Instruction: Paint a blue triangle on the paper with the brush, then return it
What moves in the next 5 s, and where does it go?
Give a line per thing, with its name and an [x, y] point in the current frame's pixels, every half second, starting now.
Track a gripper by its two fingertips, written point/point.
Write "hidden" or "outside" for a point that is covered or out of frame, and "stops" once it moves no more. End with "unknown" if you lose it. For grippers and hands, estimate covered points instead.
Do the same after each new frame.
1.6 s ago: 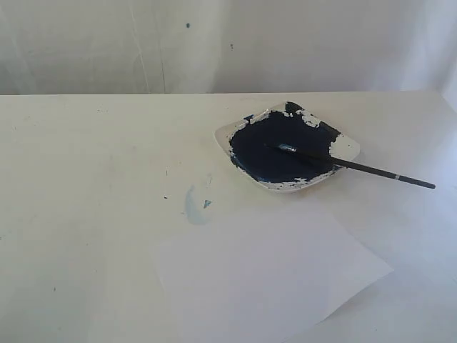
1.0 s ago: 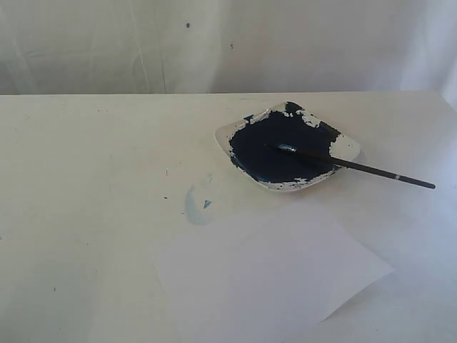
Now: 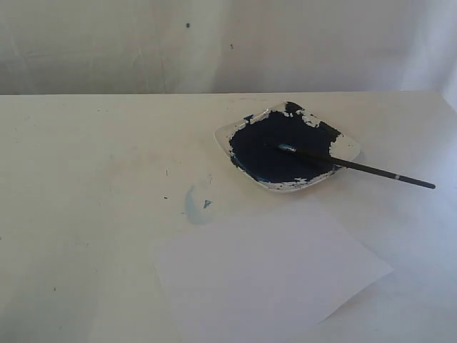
robot's right gripper: outside outside [449, 141]/[449, 141] [383, 147]/[383, 147] [394, 153]/[394, 154] [382, 162]/[382, 181] [380, 152]/[378, 177] [378, 164]/[376, 188] [386, 161]/[383, 185] [385, 165]/[382, 182] [385, 169]/[382, 183]

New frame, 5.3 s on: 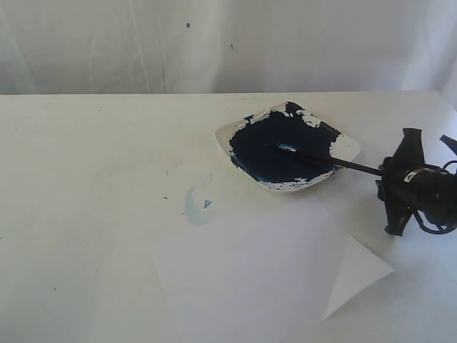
black paintbrush: [350, 165] [349, 155] [349, 144] [347, 122] [345, 91] [342, 69] [340, 78] [340, 74] [335, 65] [313, 77] [312, 102]
robot's right gripper: [386, 168]/[384, 183] [385, 172]/[384, 180] [387, 165]/[386, 171] [396, 99]/[395, 105] [393, 51]/[396, 54] [356, 29]/[361, 28] [342, 51]/[347, 49] [339, 54]/[345, 53] [338, 25]/[344, 23] [314, 20]/[318, 16] [308, 49]/[311, 45]

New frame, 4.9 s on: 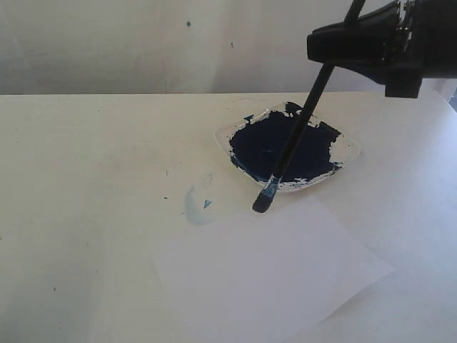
black paintbrush: [312, 101] [312, 103] [311, 105] [311, 106] [302, 116] [292, 126] [281, 136] [268, 147] [259, 156] [262, 161] [268, 163]
robot's left gripper: outside outside outside [62, 111]/[64, 111] [188, 227]/[189, 229] [195, 264]/[196, 266] [195, 273]/[196, 275] stops
robot's right gripper: [310, 47]/[313, 43] [308, 50]/[311, 46] [306, 54]/[309, 50] [306, 54]/[310, 49] [308, 53]/[311, 49] [294, 75]/[297, 71] [277, 91]/[280, 87] [267, 105]/[269, 99] [245, 129]/[246, 122] [249, 134]/[250, 128] [250, 135]/[252, 128]

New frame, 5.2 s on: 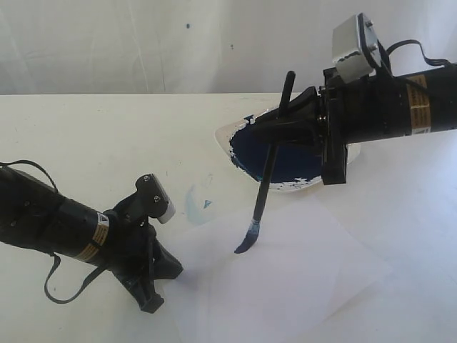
black paintbrush: [270, 163] [288, 148] [306, 133] [315, 113] [295, 133] [284, 155] [298, 160] [316, 162] [328, 161] [340, 143] [351, 123]
robot's right gripper: [256, 131]/[258, 125] [287, 118]/[288, 113] [297, 114]/[299, 108] [301, 80]/[305, 76] [288, 100]/[294, 97] [276, 118]/[282, 115] [279, 121]/[285, 118] [305, 127]/[311, 124] [316, 125]/[323, 121] [329, 105]/[336, 102] [343, 89]/[351, 88]

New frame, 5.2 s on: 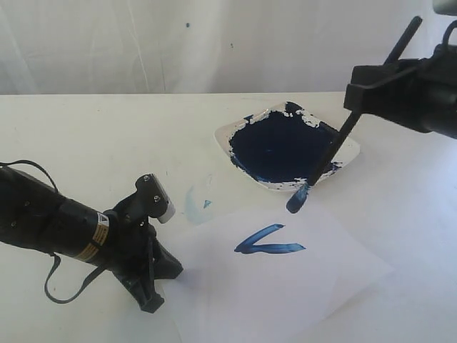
black paintbrush: [355, 115] [345, 134] [350, 148] [377, 150] [383, 146] [372, 144] [352, 149] [349, 156] [357, 162] [365, 162] [377, 149]
robot's right gripper: [358, 74]/[366, 74] [336, 100]/[343, 101] [352, 111]/[359, 111] [379, 116]/[387, 117] [392, 117]/[400, 118] [379, 84]/[388, 86] [360, 109]/[368, 110] [353, 120]/[362, 121] [357, 123]/[366, 123] [363, 122]/[371, 122] [375, 111]/[383, 110]

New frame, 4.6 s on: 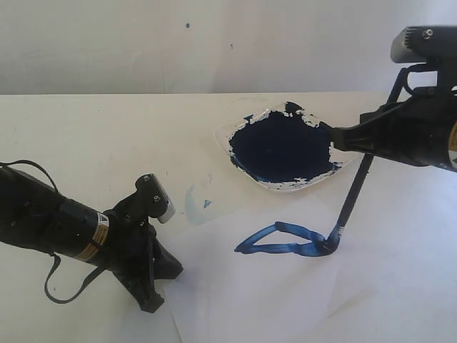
black paintbrush: [366, 162] [380, 146] [371, 120] [361, 95] [353, 76] [346, 66] [340, 56] [331, 66] [342, 97] [352, 115] [350, 121]
robot's left gripper: [195, 273]/[196, 275] [195, 273]/[196, 275] [195, 273]/[196, 275] [198, 243]/[199, 245] [156, 138]/[158, 141] [106, 118]/[108, 121] [106, 120]/[108, 123] [106, 120]/[108, 123] [105, 119]/[107, 122] [104, 119]/[106, 121] [102, 116]/[104, 118]
robot's right gripper: [365, 122]/[373, 121] [379, 105]/[388, 104] [368, 84]/[377, 84] [328, 57]/[336, 56] [344, 9]/[352, 10] [329, 6]/[334, 9] [365, 10]/[370, 15] [376, 16]/[378, 22] [383, 79]/[385, 85] [411, 94]/[413, 100] [392, 108]/[392, 114]

